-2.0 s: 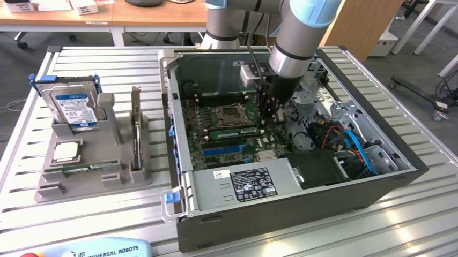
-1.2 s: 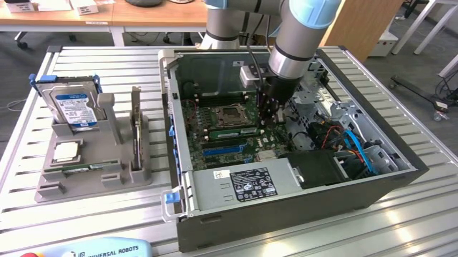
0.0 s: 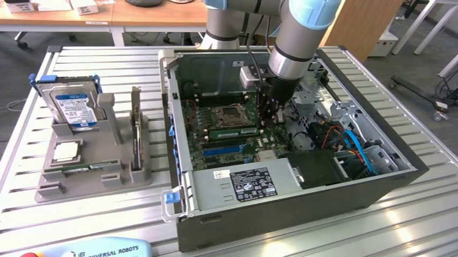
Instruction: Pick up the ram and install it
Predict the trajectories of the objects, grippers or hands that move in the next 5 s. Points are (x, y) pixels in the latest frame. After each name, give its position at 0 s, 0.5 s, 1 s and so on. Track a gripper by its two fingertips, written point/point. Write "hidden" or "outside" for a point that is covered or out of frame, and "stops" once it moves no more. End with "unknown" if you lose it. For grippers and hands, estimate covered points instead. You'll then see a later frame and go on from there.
gripper: (260, 128)/(260, 128) (260, 128)/(260, 128) (260, 128)/(260, 128) (260, 128)/(260, 128) (261, 126)/(261, 126) (262, 123)/(262, 123) (263, 121)/(263, 121) (263, 120)/(263, 120) (262, 120)/(262, 120) (257, 121)/(257, 121) (250, 122)/(250, 122)

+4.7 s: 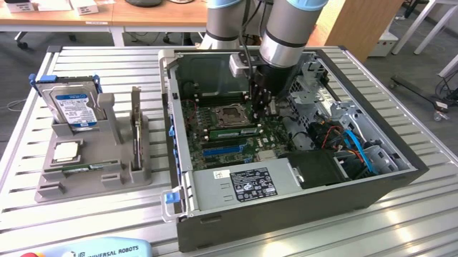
gripper: (254, 121)/(254, 121) (247, 122)/(247, 122) (241, 123)/(241, 123) (237, 123)/(237, 123) (234, 123)/(234, 124) (231, 124)/(231, 124) (229, 124)/(229, 124) stops

